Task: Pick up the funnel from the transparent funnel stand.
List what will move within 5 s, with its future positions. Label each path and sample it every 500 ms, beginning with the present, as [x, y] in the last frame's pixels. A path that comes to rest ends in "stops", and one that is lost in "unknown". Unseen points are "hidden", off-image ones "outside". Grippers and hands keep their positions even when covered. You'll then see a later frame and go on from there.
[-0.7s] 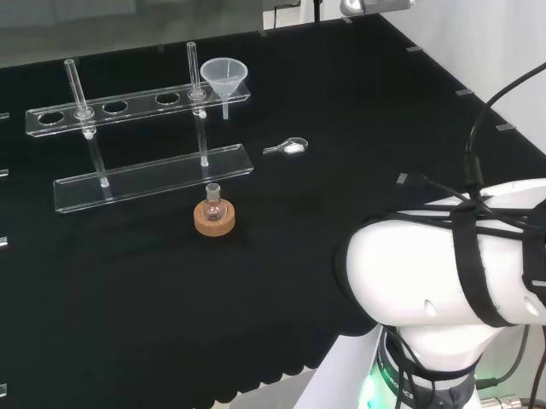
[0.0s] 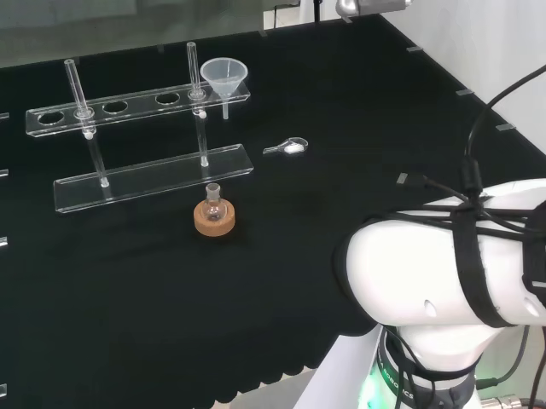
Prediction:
robot's hand: outside outside outside outside outside outside [225, 18] [218, 41] [216, 53] [212, 61] [212, 66]

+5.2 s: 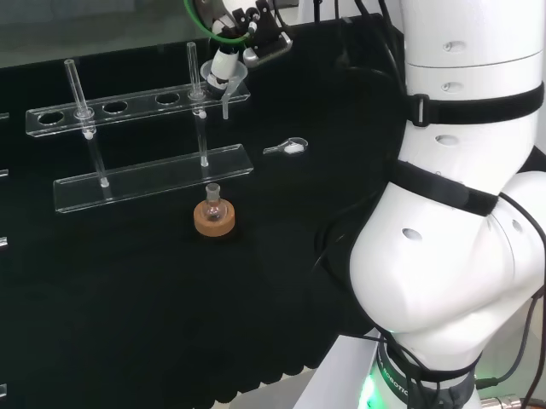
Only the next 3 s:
translucent plastic funnel: [224, 81] [224, 81] [224, 81] [224, 81] [224, 79] [217, 55] [215, 38]
robot's hand: [212, 69] [214, 72] [216, 73] [217, 74] [229, 79] [225, 58] [218, 41]

